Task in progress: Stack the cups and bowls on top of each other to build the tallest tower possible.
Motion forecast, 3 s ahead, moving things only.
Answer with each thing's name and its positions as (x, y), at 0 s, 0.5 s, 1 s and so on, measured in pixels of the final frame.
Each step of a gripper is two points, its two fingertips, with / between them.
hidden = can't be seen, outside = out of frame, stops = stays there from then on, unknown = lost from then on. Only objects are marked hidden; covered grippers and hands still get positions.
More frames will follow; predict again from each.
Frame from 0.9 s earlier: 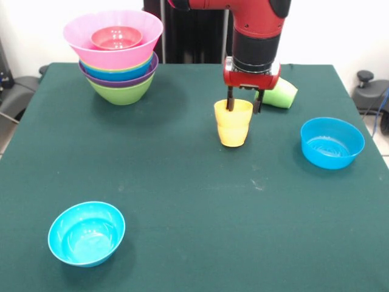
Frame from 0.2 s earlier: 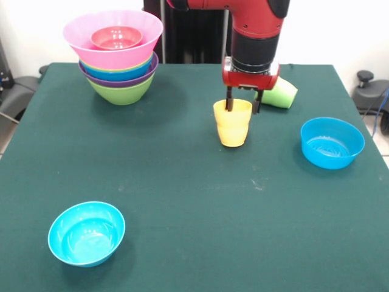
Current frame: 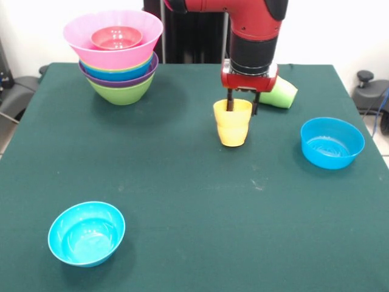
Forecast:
yellow cup: (233, 122) (224, 117) (224, 88) (220, 45) (200, 5) hidden hidden
gripper: (249, 114)/(237, 112) (241, 114)/(241, 114) (242, 101)/(242, 101) (244, 36)/(244, 36) outside outside outside

